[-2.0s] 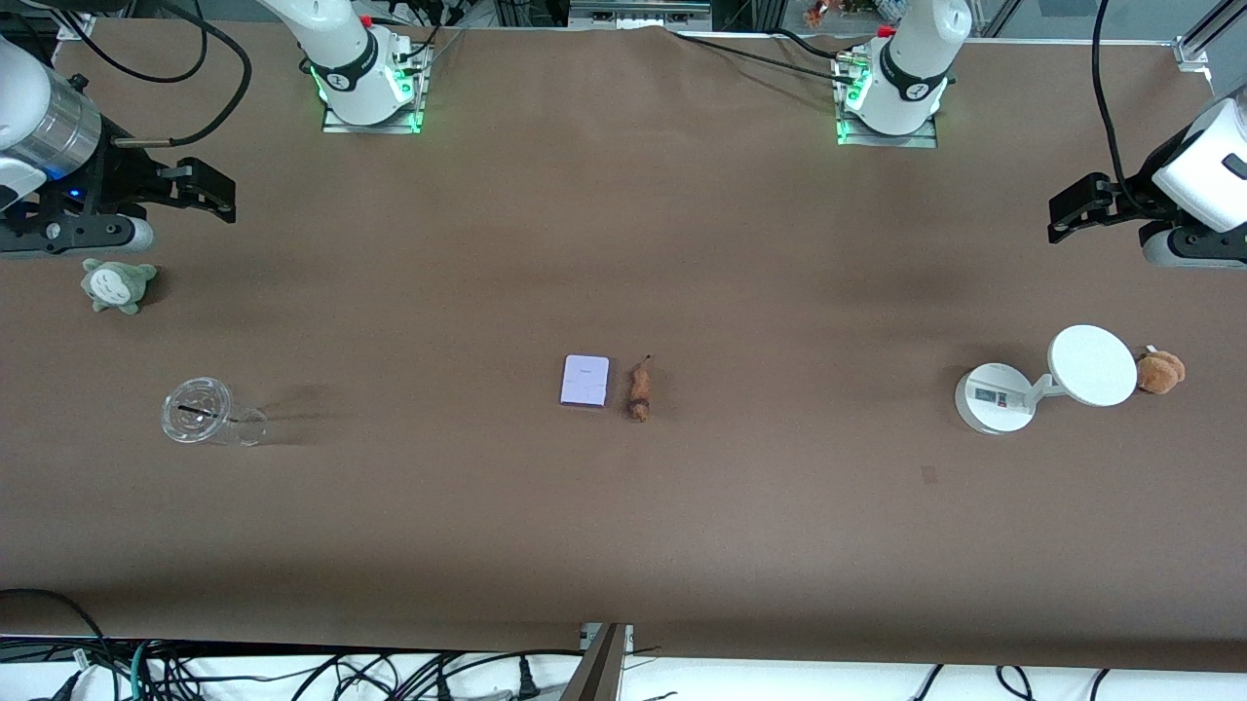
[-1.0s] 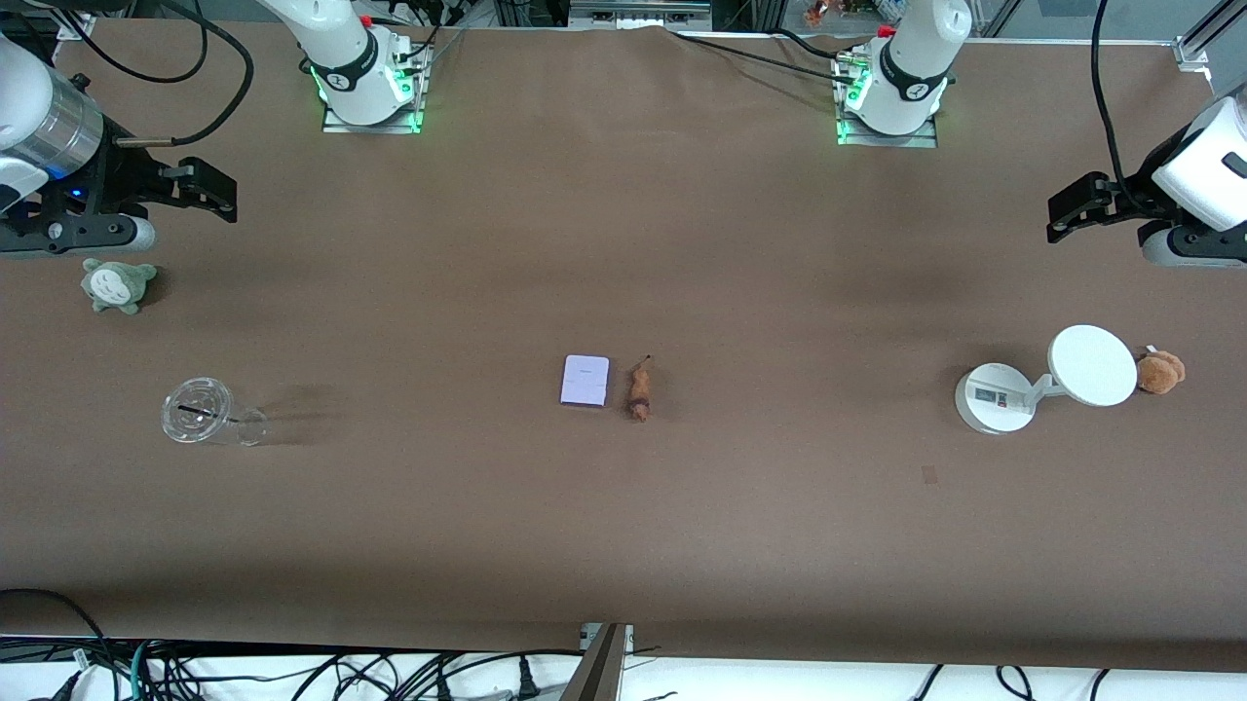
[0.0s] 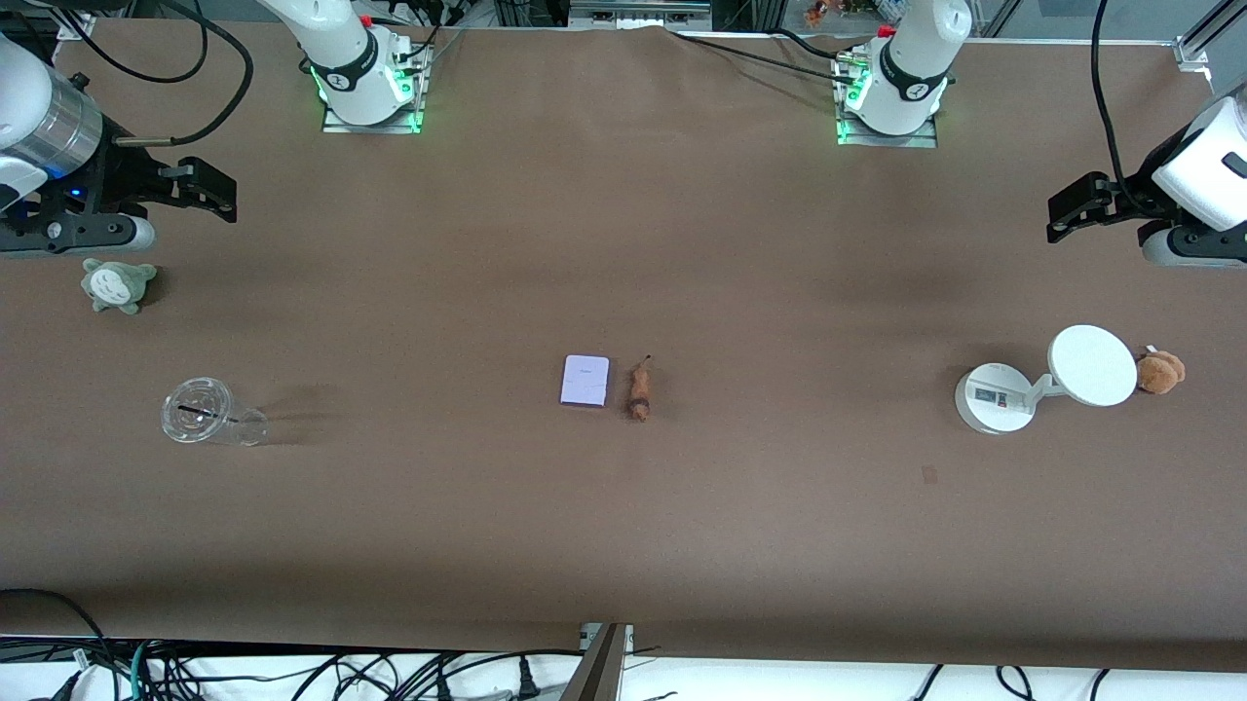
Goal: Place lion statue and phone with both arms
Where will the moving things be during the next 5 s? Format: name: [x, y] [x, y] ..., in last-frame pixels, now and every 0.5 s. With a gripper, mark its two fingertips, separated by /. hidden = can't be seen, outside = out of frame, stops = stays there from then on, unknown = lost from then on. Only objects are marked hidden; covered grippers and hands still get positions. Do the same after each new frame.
robot's left gripper: [1053, 234]/[1138, 237] [1053, 234]/[1138, 237] [1054, 234]/[1139, 237] [1056, 239]/[1141, 242] [1033, 252]/[1115, 252] [971, 287]/[1040, 290] [870, 332]/[930, 321] [771, 374]/[825, 356] [671, 388]/[719, 365] [618, 385]/[665, 363] [607, 390]/[658, 378]
robot's right gripper: [147, 220]/[229, 215] [148, 220]/[229, 215] [148, 220]/[229, 215] [150, 222]/[231, 218] [175, 244]/[252, 240] [183, 252]/[259, 247] [185, 255]/[260, 250] [208, 272]/[280, 267] [231, 286]/[301, 281] [242, 303]/[310, 298] [264, 333]/[329, 328]

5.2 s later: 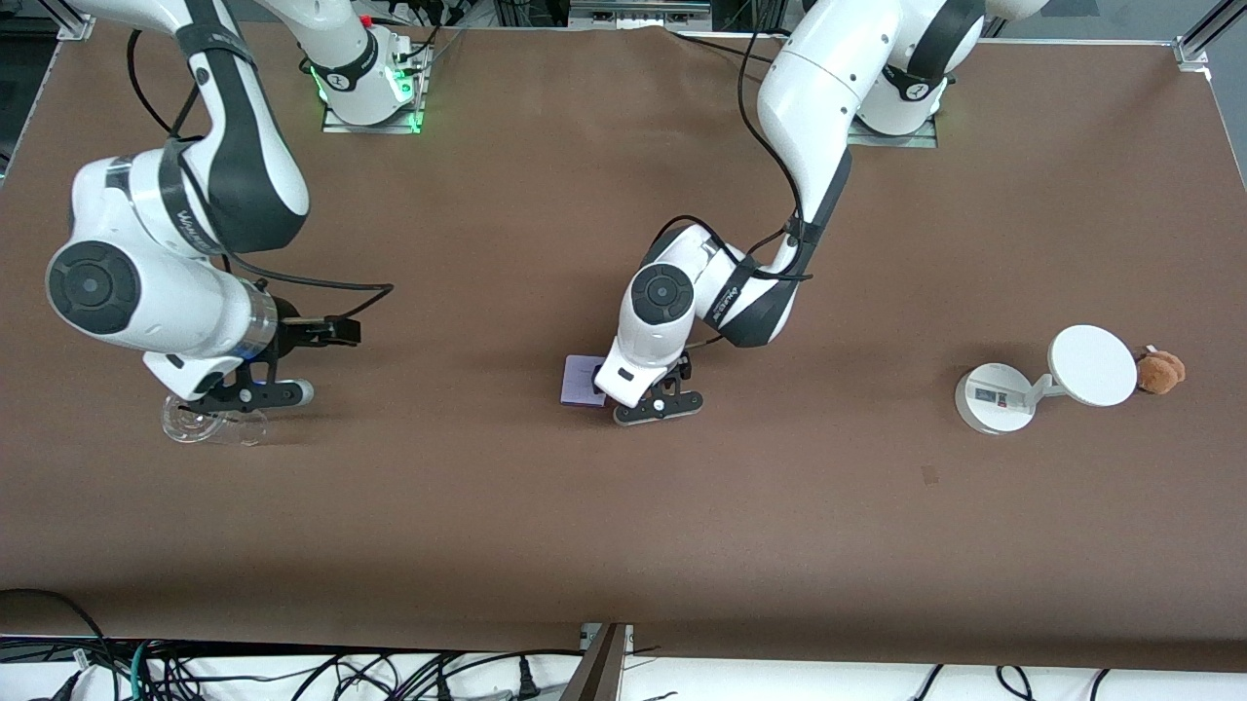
lavender folded phone: [585, 380] [585, 380] [585, 380] [585, 380] [585, 380] [585, 380] [584, 381] [580, 385] [577, 390] [551, 398] [442, 418]
robot's left gripper: [611, 391]/[662, 382] [627, 390]/[647, 388] [644, 405]/[663, 403] [722, 423]/[742, 421] [833, 405]/[853, 403] [895, 393]/[914, 391] [917, 404]/[936, 403] [926, 409]/[945, 408] [902, 408]/[921, 408] [899, 408]/[923, 408] [889, 405]/[941, 406]
robot's right gripper: [287, 343]/[350, 339] [324, 359]/[385, 354] [369, 367]/[429, 363] [444, 362]/[501, 365] [521, 355]/[574, 361] [557, 353]/[607, 361] [561, 365]/[610, 373] [562, 370]/[610, 377] [563, 372]/[606, 378] [539, 389]/[582, 395] [419, 412]/[467, 411]

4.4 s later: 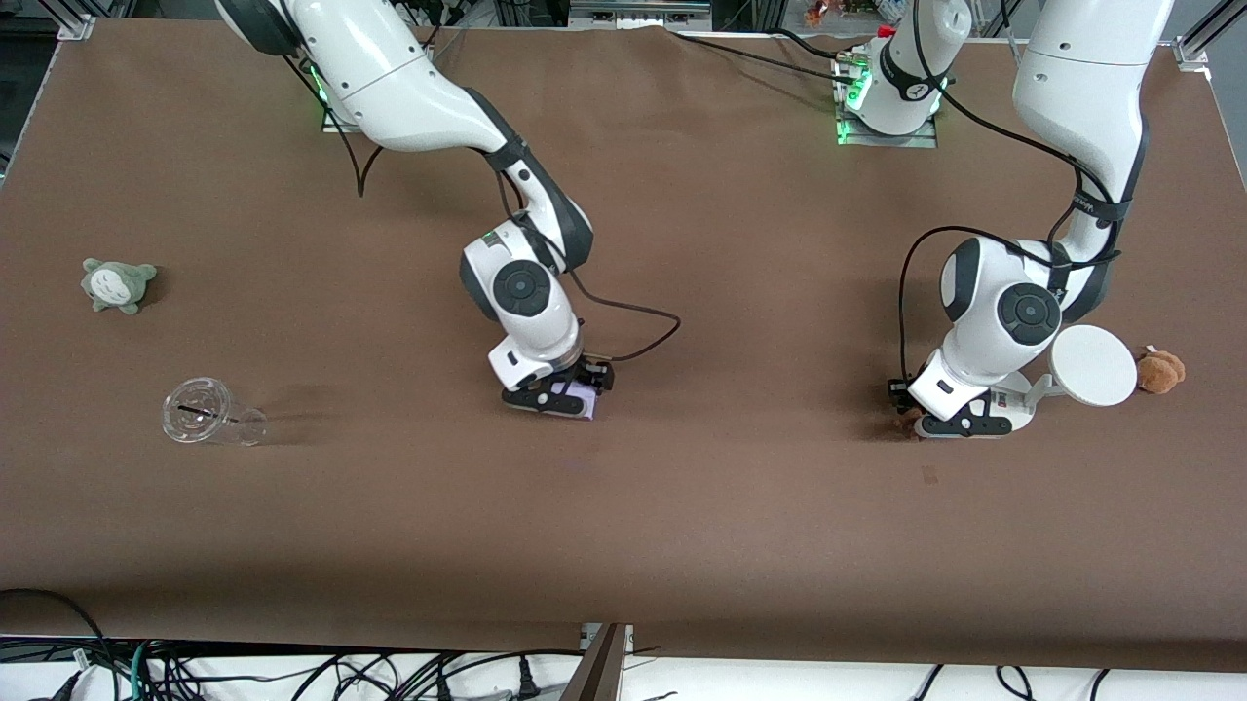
lavender folded phone: [575, 393] [466, 413] [361, 432] [337, 430] [316, 429] stops
robot's left gripper: [901, 408]/[920, 408] [891, 406]/[940, 407] [900, 380]/[955, 380] [964, 258]/[1028, 257] [1060, 184]/[1139, 180] [1043, 219]/[1123, 217] [1031, 237]/[1111, 236] [1031, 228]/[1111, 227] [1045, 232]/[1127, 230] [1037, 244]/[1116, 242] [1059, 248]/[1137, 242]
robot's right gripper: [554, 383]/[596, 389] [445, 410]/[492, 410] [336, 421]/[384, 422] [310, 413]/[356, 415] [293, 420]/[338, 422] [301, 424]/[345, 425] [300, 428]/[347, 428] [270, 428]/[327, 426] [210, 367]/[277, 363] [174, 289]/[246, 284] [139, 237]/[218, 231]

